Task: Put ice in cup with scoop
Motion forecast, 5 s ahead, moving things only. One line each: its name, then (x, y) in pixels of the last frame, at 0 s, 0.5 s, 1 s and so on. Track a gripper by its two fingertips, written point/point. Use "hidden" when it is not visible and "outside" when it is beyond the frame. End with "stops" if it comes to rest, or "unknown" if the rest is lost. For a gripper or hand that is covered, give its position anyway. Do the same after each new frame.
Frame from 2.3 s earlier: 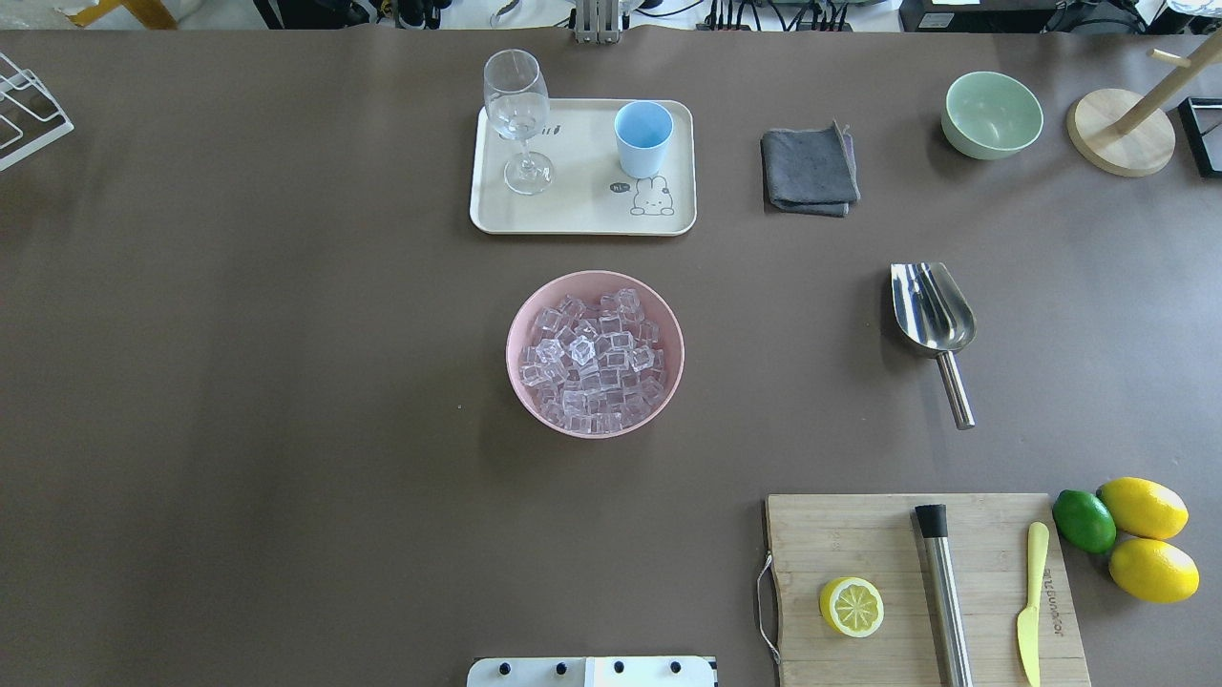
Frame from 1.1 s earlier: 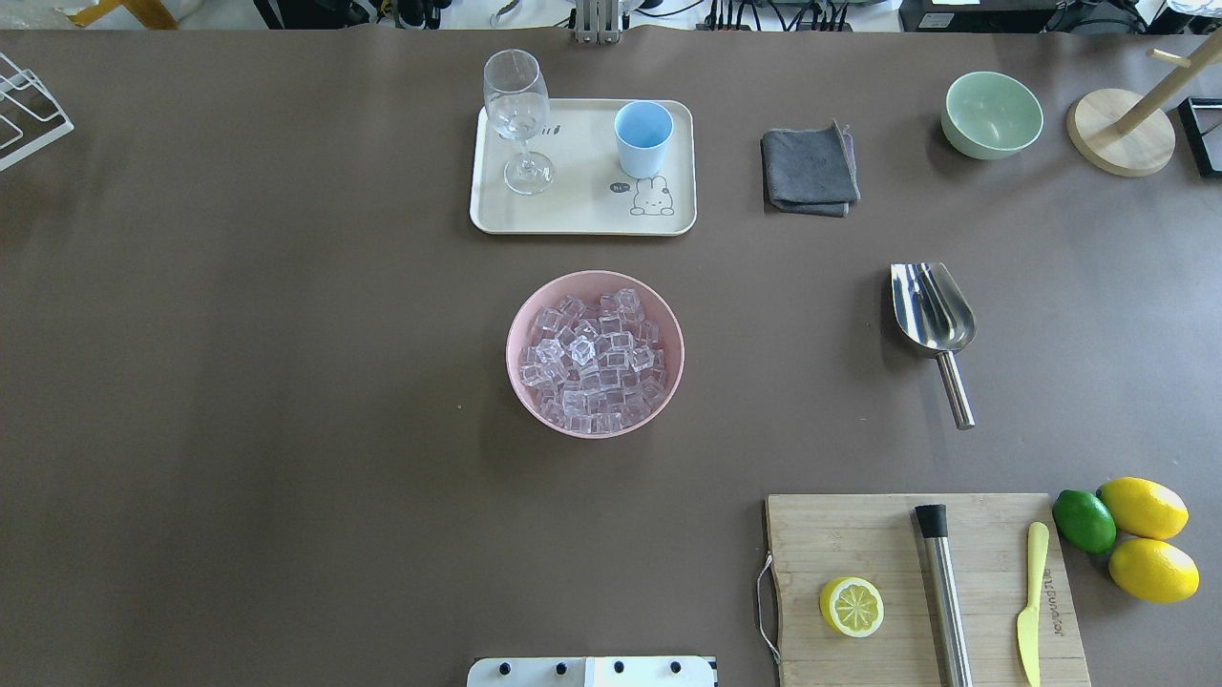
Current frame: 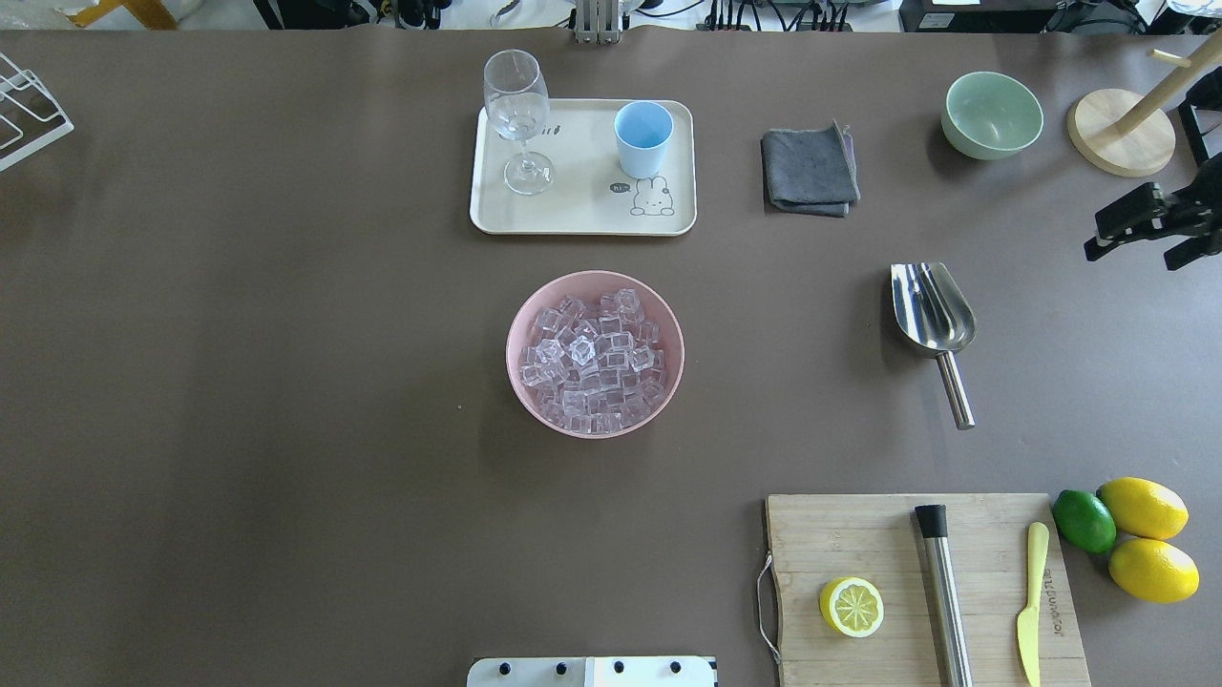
metal scoop: (936, 330) (936, 330) (936, 330) (936, 330) (936, 330) (936, 329) (943, 320) (972, 291) (969, 280) (948, 279) (937, 304)
robot's left gripper: outside outside outside outside (51, 270)/(99, 300) (228, 285)/(256, 335) (304, 308)/(323, 367) (343, 307)/(359, 370) (388, 317)/(402, 385) (432, 323)/(442, 390) (460, 327)/(470, 391)
robot's right gripper: (1094, 254)/(1169, 262) (971, 313)/(1042, 321) (924, 377)/(994, 379) (919, 400)/(989, 398) (920, 405)/(980, 403) (931, 409)/(954, 408) (944, 405)/(960, 404) (985, 381)/(1002, 379) (1017, 374)/(1031, 365) (1053, 341)/(1061, 323) (1060, 329)/(1060, 309)

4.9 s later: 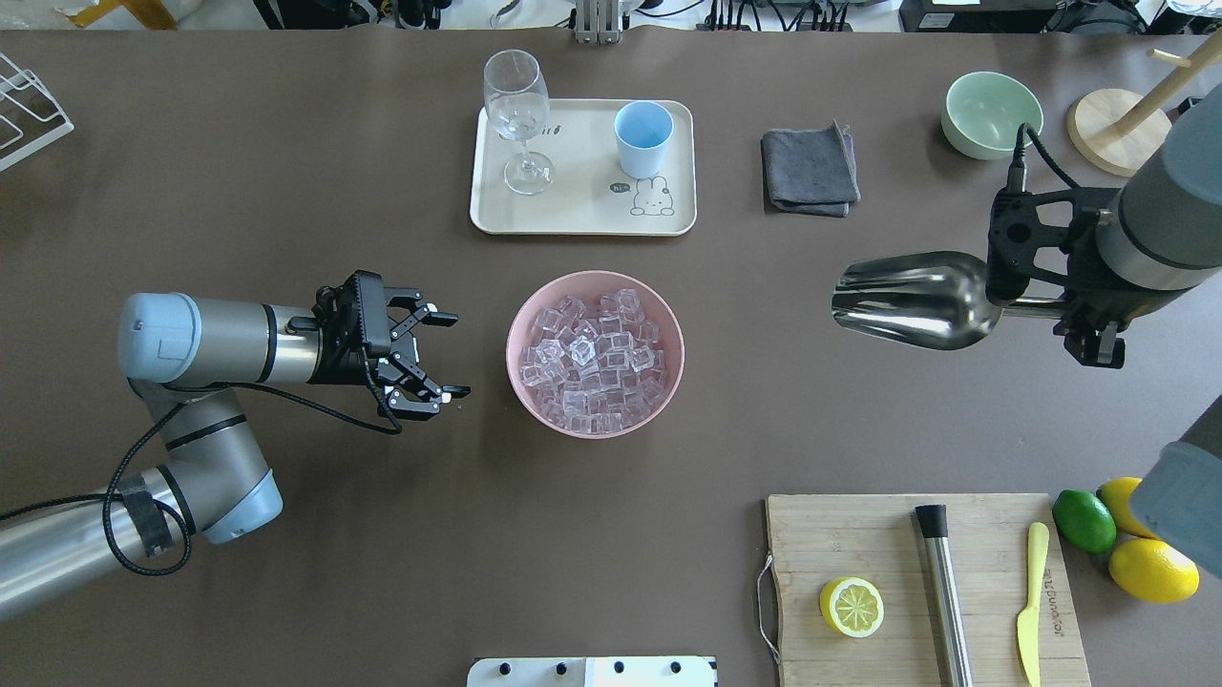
metal scoop: (939, 300) (927, 323) (880, 320) (830, 316) (773, 307) (742, 305) (731, 305) (715, 308) (699, 310) stops
robot's left gripper: (455, 326)/(464, 390) (489, 346)/(498, 410) (508, 352)/(517, 417) (518, 350)/(527, 413) (525, 349)/(534, 412) stops
robot's right gripper: (1064, 331)/(1065, 310) (1056, 331)/(1051, 310) (1015, 324)/(1009, 305) (955, 303)/(948, 285) (901, 283)/(894, 265) (855, 295)/(848, 279) (833, 296)/(827, 280) (819, 298)/(814, 282) (792, 301)/(788, 285) (776, 297)/(773, 281) (788, 296)/(784, 280)

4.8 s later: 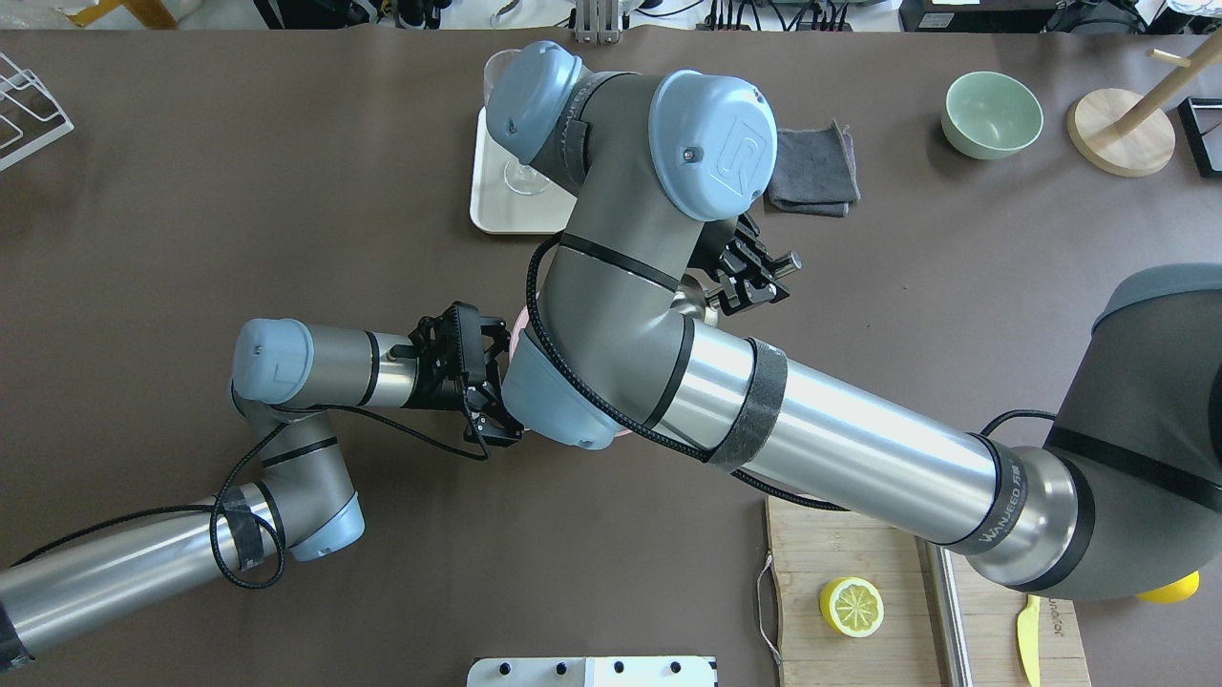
robot's right gripper: (781, 296)/(777, 280) (806, 296)/(801, 280) (816, 290)/(812, 274) (798, 282)/(795, 266) (780, 280)/(778, 263) (770, 285)/(769, 269) (767, 294)/(766, 278) (768, 304)/(767, 288) (766, 312)/(766, 296) (763, 320)/(764, 304) (764, 331)/(767, 314)

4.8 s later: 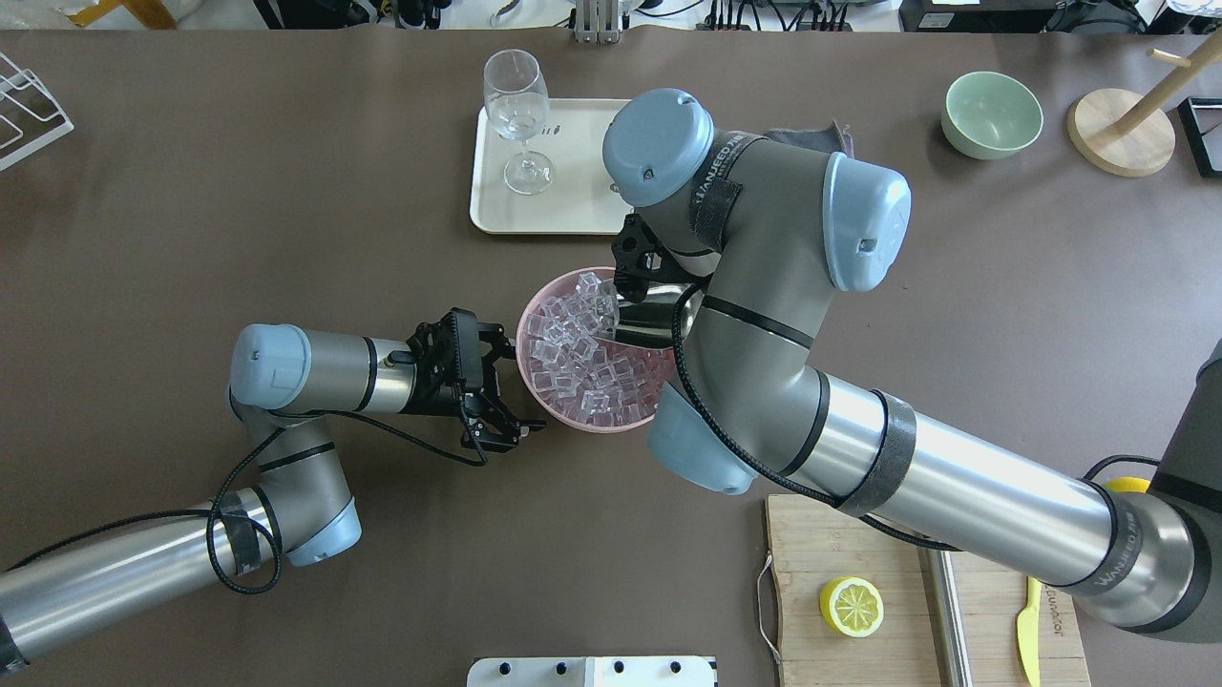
metal scoop: (674, 315) (667, 312) (660, 308) (654, 310) (650, 314) (641, 324) (632, 329) (625, 324) (620, 315) (615, 306) (608, 298)
clear ice cube: (567, 313) (563, 312) (559, 311) (556, 312) (554, 313) (550, 310) (543, 307) (538, 302) (534, 298) (527, 293) (500, 288)
robot's right gripper: (767, 328)/(769, 311) (753, 334)/(756, 317) (745, 332)/(749, 316) (746, 333)/(750, 317) (747, 339)/(751, 322) (737, 345)/(740, 329) (726, 355)/(729, 338) (716, 352)/(719, 336) (708, 349)/(713, 333) (708, 348)/(713, 332) (697, 345)/(703, 329)

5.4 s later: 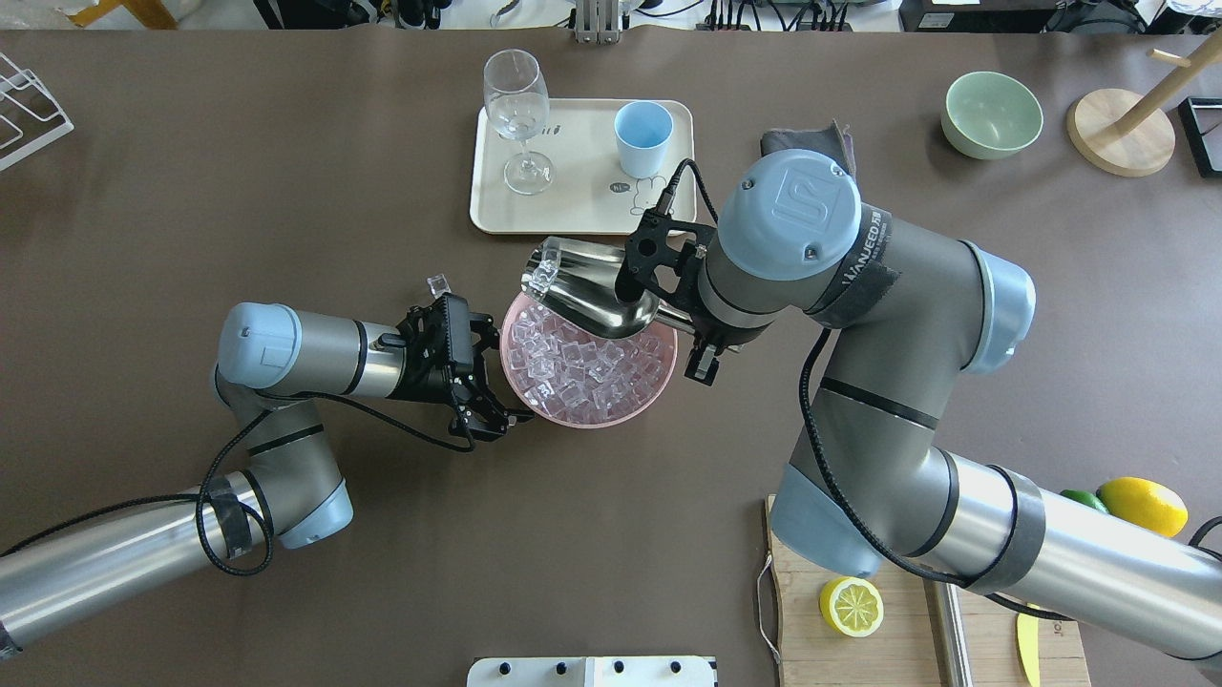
metal scoop: (603, 292) (596, 252) (645, 179) (710, 113) (723, 105) (724, 109) hidden hidden (707, 145) (720, 146) (809, 174)
robot's left gripper: (519, 352)/(526, 415) (509, 345)/(517, 407) (453, 313)/(463, 375) (388, 300)/(404, 359) (366, 279)/(387, 335) (285, 251)/(315, 301) (174, 237)/(216, 280) (42, 245)/(97, 278) outside outside outside
robot's right gripper: (702, 348)/(708, 331) (684, 327)/(692, 311) (725, 268)/(736, 254) (769, 210)/(782, 199) (779, 198)/(794, 190) (757, 186)/(773, 179) (749, 190)/(765, 183) (756, 216)/(773, 209) (756, 209)/(772, 201) (755, 203)/(771, 194) (825, 207)/(841, 198)

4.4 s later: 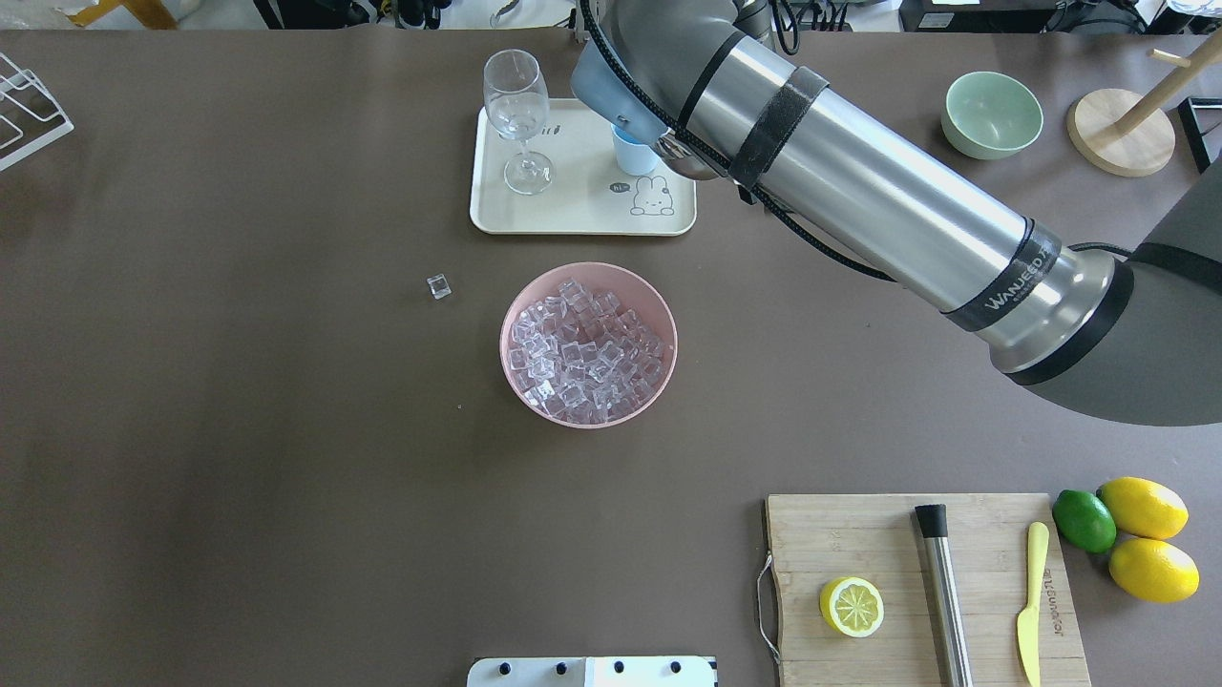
metal scoop: (699, 139) (788, 167) (877, 195) (960, 224) (983, 254) (977, 275) stops
robot's right gripper: (752, 203)/(768, 194) (800, 203)/(816, 194) (925, 258)/(943, 250) (993, 307)/(1011, 302) (1006, 337)/(1024, 335) (987, 350)/(1004, 350) (968, 360)/(996, 359) (946, 348)/(1018, 346) (1005, 272)/(1081, 272) outside outside

